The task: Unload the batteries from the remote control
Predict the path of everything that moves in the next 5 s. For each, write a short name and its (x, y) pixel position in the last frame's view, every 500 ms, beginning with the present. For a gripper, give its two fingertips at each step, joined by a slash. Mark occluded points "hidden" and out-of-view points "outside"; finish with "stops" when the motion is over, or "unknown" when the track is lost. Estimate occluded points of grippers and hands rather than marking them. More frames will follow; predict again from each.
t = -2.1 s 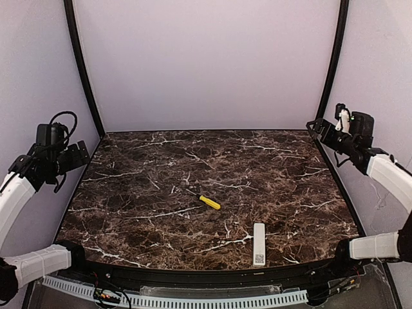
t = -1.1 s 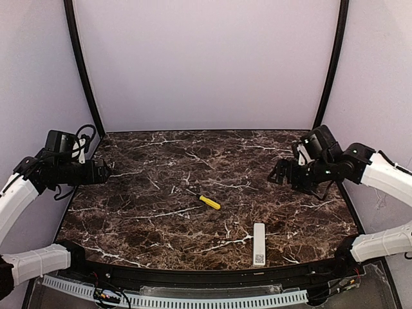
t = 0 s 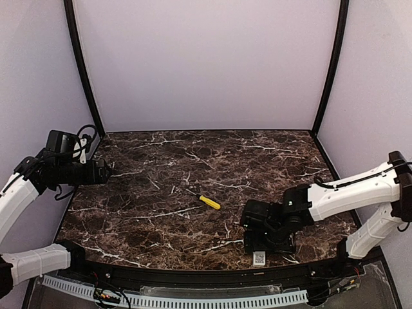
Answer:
white remote control: (259, 244) (259, 244) (259, 244) (257, 243) (245, 226) (231, 195) (222, 183) (214, 179) (209, 175) (211, 175) (206, 167)
white battery cover: (259, 231) (259, 231) (259, 231) (257, 230) (244, 213) (233, 179) (230, 169) (228, 170) (224, 168) (226, 170) (222, 163)
robot's left gripper: (90, 175)/(112, 172) (90, 175)/(112, 172) (91, 176)/(112, 173) (92, 177)/(113, 175) (94, 176)/(115, 174) (91, 173)/(112, 170) (101, 170)/(119, 167) (120, 162)/(136, 160) (128, 160)/(142, 160) (155, 162)/(167, 164) (183, 166)/(195, 167)
robot's right gripper: (246, 251)/(275, 250) (247, 255)/(269, 254) (248, 247)/(268, 247) (253, 237)/(264, 237) (240, 218)/(250, 218) (227, 185)/(236, 188) (222, 170)/(230, 178) (219, 167)/(224, 177) (216, 164)/(221, 174) (218, 167)/(223, 177) (213, 158)/(217, 169)

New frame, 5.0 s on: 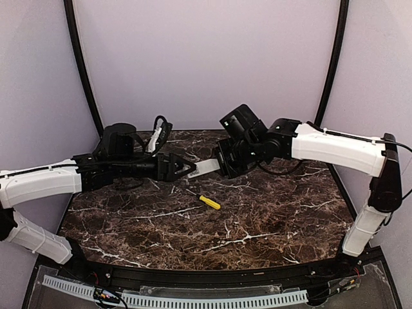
white remote control: (207, 167) (206, 165) (206, 163) (202, 163) (192, 163) (177, 165) (177, 167) (182, 156) (185, 155) (187, 155) (189, 152)
white battery cover: (222, 163) (222, 161) (221, 160) (217, 159) (207, 159) (192, 163) (193, 166) (199, 157) (203, 156) (206, 157) (209, 154)
robot's left gripper: (183, 166)/(195, 167) (192, 167)/(203, 167) (198, 160)/(201, 160) (196, 158)/(200, 158) (185, 158)/(189, 158) (167, 160)/(171, 160) (172, 160)/(175, 160) (172, 152)/(176, 152) (175, 149)/(178, 149) (178, 150)/(180, 149) (181, 147)/(183, 146)
robot's right gripper: (213, 158)/(217, 169) (211, 155)/(214, 166) (212, 156)/(215, 167) (213, 148)/(218, 166) (217, 134)/(232, 162) (229, 132)/(252, 148) (226, 149)/(245, 152) (211, 160)/(218, 160) (206, 160)/(213, 162) (202, 154)/(205, 157) (201, 154)/(201, 156)

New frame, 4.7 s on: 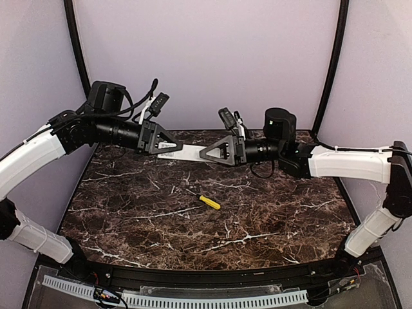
white remote control: (188, 153) (190, 152) (191, 151) (192, 150) (192, 150) (192, 154) (191, 160) (192, 168) (190, 187) (196, 204) (199, 216)
white battery cover: (208, 154) (210, 153) (212, 152) (213, 152) (225, 205) (239, 249) (250, 270) (252, 274) stops
robot's left gripper: (180, 148)/(182, 147) (182, 147)/(184, 146) (182, 146)/(184, 145) (182, 145)/(184, 144) (182, 145)/(184, 144) (182, 149)/(184, 148) (182, 156)/(184, 155) (184, 162)/(186, 161) (182, 182)/(185, 181) (189, 202)/(191, 200) (194, 212)/(196, 210)
robot's right gripper: (201, 155)/(203, 157) (200, 154)/(200, 156) (199, 154)/(198, 155) (200, 154)/(199, 154) (200, 154)/(199, 156) (201, 156)/(205, 160) (205, 156)/(209, 159) (214, 160)/(220, 162) (224, 173)/(234, 175) (229, 180)/(242, 181) (229, 182)/(242, 182)

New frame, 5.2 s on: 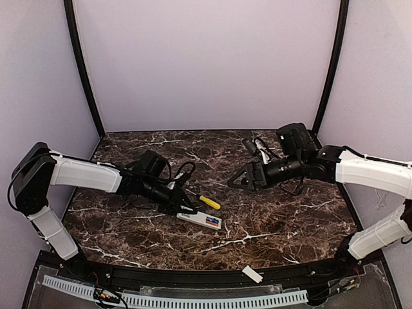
white remote control: (199, 219) (195, 221) (189, 223) (188, 225) stops
yellow-handled screwdriver: (205, 200) (205, 200) (205, 200) (205, 200) (205, 200) (205, 200) (205, 200) (205, 200) (204, 194) (203, 177) (199, 170)
robot's left gripper: (193, 214)/(196, 212) (189, 215)/(192, 214) (175, 218)/(186, 217) (163, 210)/(180, 209) (147, 189)/(170, 192) (132, 186)/(155, 192) (130, 187)/(153, 192) (130, 186)/(153, 191) (130, 185)/(152, 190) (137, 176)/(157, 179) (156, 170)/(166, 164)
robot's right gripper: (229, 184)/(242, 183) (228, 186)/(241, 185) (226, 188)/(240, 186) (224, 186)/(239, 184) (214, 184)/(230, 178) (205, 203)/(219, 193) (209, 208)/(220, 199) (210, 210)/(217, 203) (212, 206)/(215, 204) (213, 188)/(216, 185) (213, 180)/(215, 176)

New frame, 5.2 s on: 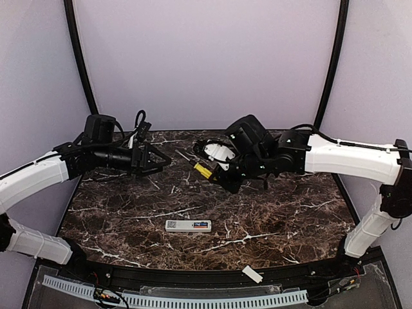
yellow-handled screwdriver: (198, 167) (188, 175) (182, 176) (180, 178) (181, 176) (182, 171) (187, 158) (190, 151) stops
robot's left gripper: (162, 168)/(170, 161) (168, 169)/(172, 161) (176, 174)/(178, 168) (176, 176)/(178, 173) (176, 176)/(177, 175) (177, 169)/(178, 168) (183, 156)/(183, 154) (184, 148)/(184, 146) stops
robot's right gripper: (210, 180)/(212, 176) (200, 187)/(202, 182) (194, 187)/(196, 182) (193, 188)/(194, 183) (189, 194)/(197, 174) (191, 184)/(209, 164) (203, 154)/(210, 162) (198, 149)/(198, 158) (193, 150)/(192, 156) stops

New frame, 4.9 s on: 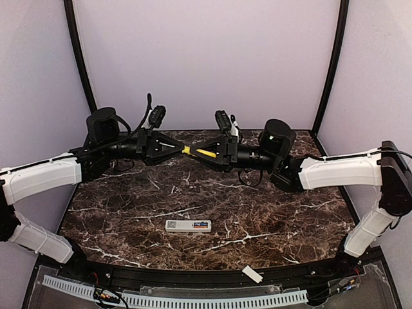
white remote control: (188, 226) (188, 226) (188, 226) (188, 226) (188, 226) (188, 226) (188, 226) (193, 226) (203, 227) (213, 228) (222, 228)
yellow-handled screwdriver: (189, 151) (188, 151) (190, 155) (204, 160) (233, 168) (257, 182) (261, 188) (265, 189) (273, 190) (279, 191) (285, 192)
robot's left gripper: (184, 149)/(184, 147) (184, 150)/(184, 148) (184, 155)/(183, 153) (173, 172)/(180, 168) (158, 185)/(174, 193) (172, 208)/(180, 226) (179, 218)/(184, 234) (186, 225)/(188, 234) (211, 224)/(212, 233) (223, 224)/(226, 238) (211, 215)/(217, 241)
robot's right gripper: (190, 150)/(190, 154) (189, 152)/(189, 155) (188, 157)/(189, 158) (202, 160)/(204, 161) (236, 171)/(238, 172) (257, 182)/(259, 183) (261, 190)/(264, 190) (262, 189)/(265, 189) (277, 191)/(280, 191) (291, 195)/(294, 195) (288, 191)/(292, 191)

